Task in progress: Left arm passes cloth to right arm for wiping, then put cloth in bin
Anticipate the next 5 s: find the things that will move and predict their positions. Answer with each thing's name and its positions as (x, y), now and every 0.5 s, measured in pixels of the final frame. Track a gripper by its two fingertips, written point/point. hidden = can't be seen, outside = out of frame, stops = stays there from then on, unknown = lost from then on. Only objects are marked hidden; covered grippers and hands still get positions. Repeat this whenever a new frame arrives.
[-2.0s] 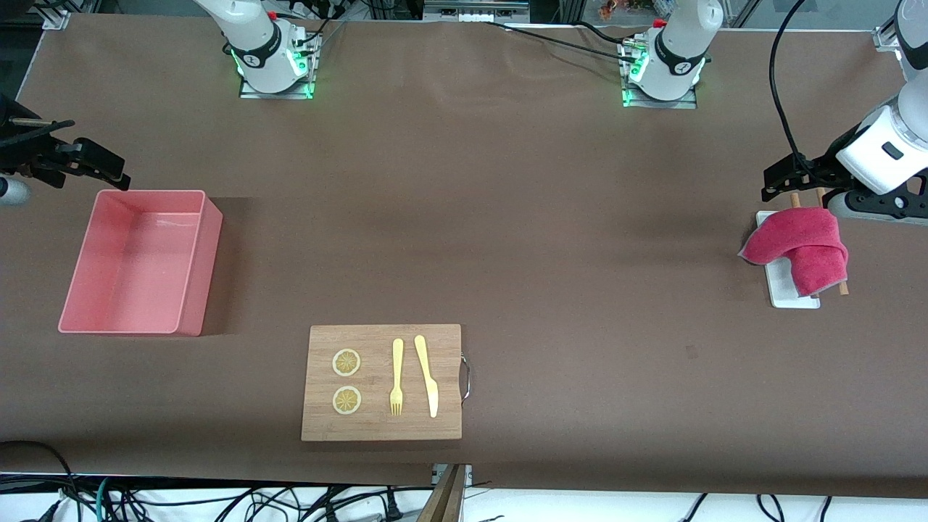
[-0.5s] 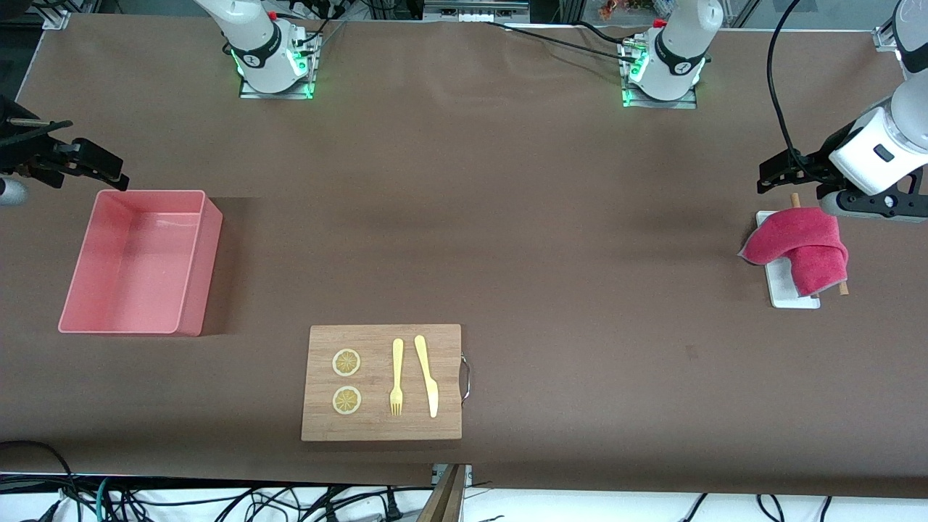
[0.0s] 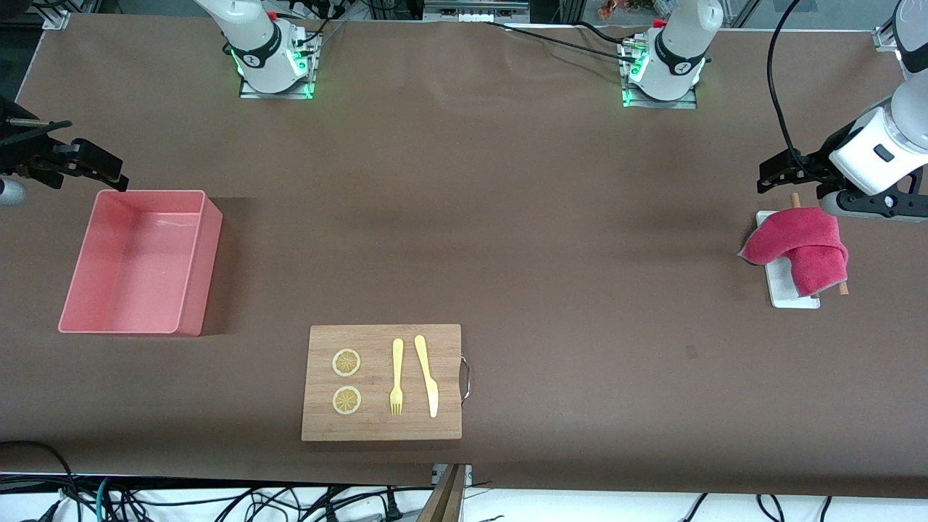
robot's left gripper: (761, 187)/(816, 192) (760, 185)/(815, 190) (746, 168)/(800, 176) (712, 190)/(755, 212) (727, 219)/(759, 251) (721, 222)/(748, 256) (714, 220)/(740, 255) (711, 215)/(737, 250) (731, 232)/(752, 268) (745, 234)/(762, 270) (753, 237)/(769, 272)
robot's right gripper: (63, 183)/(122, 186) (62, 183)/(122, 186) (62, 183)/(122, 186) (61, 184)/(121, 187) (64, 186)/(123, 189) (88, 198)/(144, 201) (154, 211)/(203, 217) (199, 210)/(241, 227) (237, 212)/(274, 237) (279, 215)/(307, 245) (301, 218)/(326, 251)

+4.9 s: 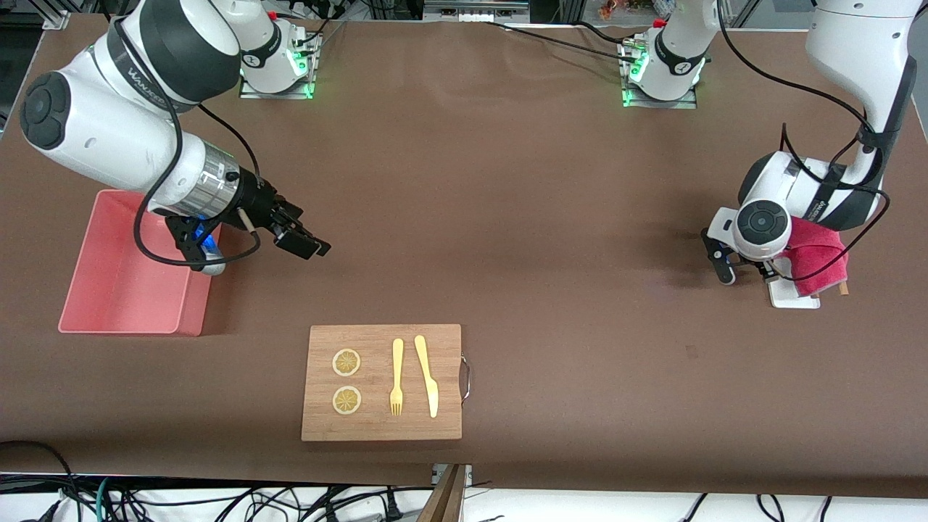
pink and grey cloth: (802, 249) (808, 251) (806, 251) (743, 246) (678, 240) (623, 237) (570, 234) (519, 232) stops
robot's left gripper: (751, 235)/(767, 270) (761, 240)/(776, 273) (764, 250)/(768, 258) (755, 242)/(756, 243) (713, 227)/(714, 228) (638, 217)/(639, 218) (560, 202)/(561, 202) (523, 211)/(525, 212) stops
robot's right gripper: (299, 217)/(325, 250) (312, 228)/(337, 260) (313, 229)/(338, 261) (312, 229)/(337, 262) (319, 227)/(343, 261) (353, 227)/(375, 263) (404, 217)/(424, 254) (427, 203)/(447, 241) (440, 198)/(459, 235) (460, 195)/(479, 229) (477, 205)/(480, 212)

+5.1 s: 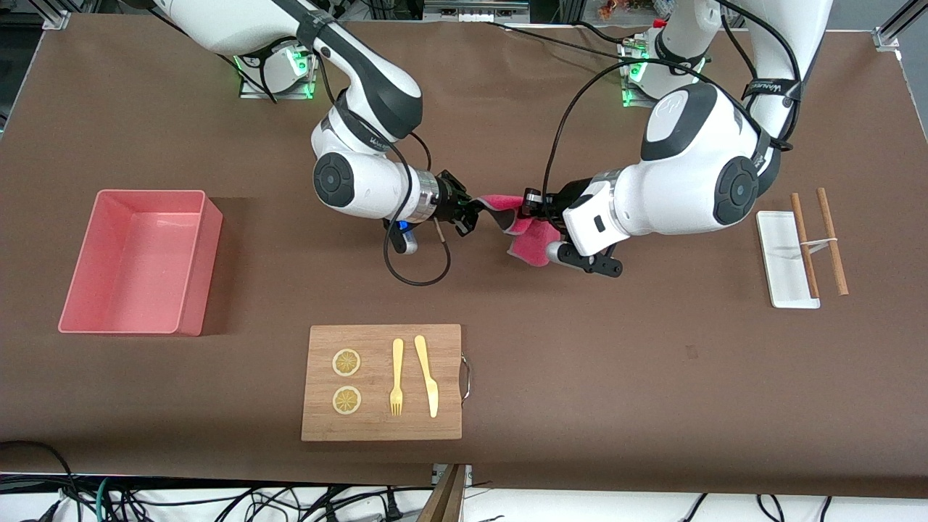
pink and grey cloth: (523, 228) (523, 228) (473, 240) (468, 223) (435, 231) (377, 243) (345, 250) (316, 256) (326, 262) (381, 266) (381, 262)
robot's left gripper: (520, 212)/(521, 212) (521, 213)/(522, 213) (528, 215)/(554, 223) (578, 225)/(626, 239) (690, 232)/(748, 236) (749, 190)/(808, 186) (737, 167)/(796, 170) (727, 164)/(786, 170) (722, 163)/(781, 170) stops
robot's right gripper: (478, 207)/(480, 210) (478, 209)/(479, 210) (478, 209)/(478, 210) (454, 198)/(454, 198) (392, 226)/(392, 226) (313, 250)/(313, 250) (233, 260)/(233, 260) (237, 269)/(238, 269) (328, 272)/(329, 272) (403, 264)/(403, 264) (441, 250)/(442, 250)

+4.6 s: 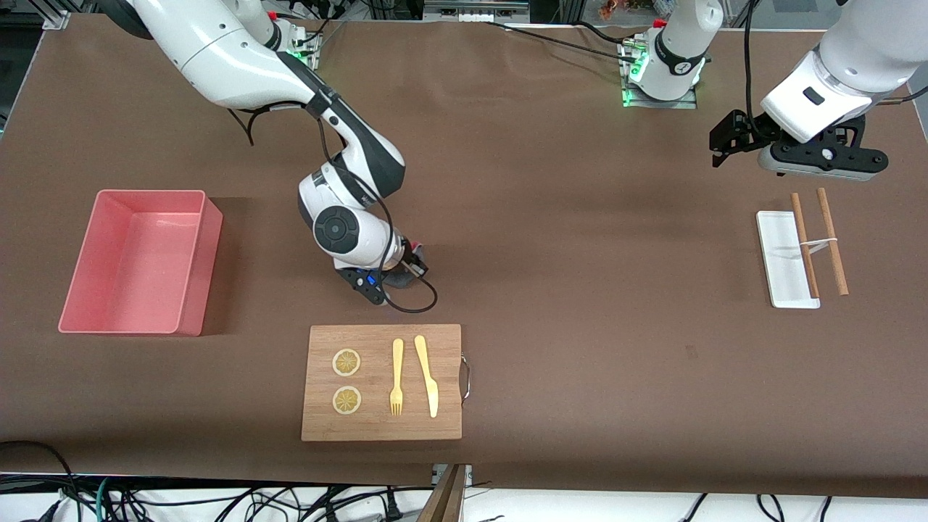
pink and grey cloth: (396, 267) (375, 260) (355, 254) (310, 243) (246, 229) (186, 217) (171, 233) (157, 248) (153, 260) (158, 262) (161, 262)
robot's right gripper: (415, 261)/(416, 261) (436, 244)/(437, 244) (362, 249)/(363, 249) (279, 258)/(280, 258) (234, 237)/(235, 238) (132, 189)/(133, 189) (34, 172)/(35, 172) (80, 221)/(81, 221) (126, 253)/(127, 253) (98, 261)/(128, 260) (66, 225)/(117, 223)

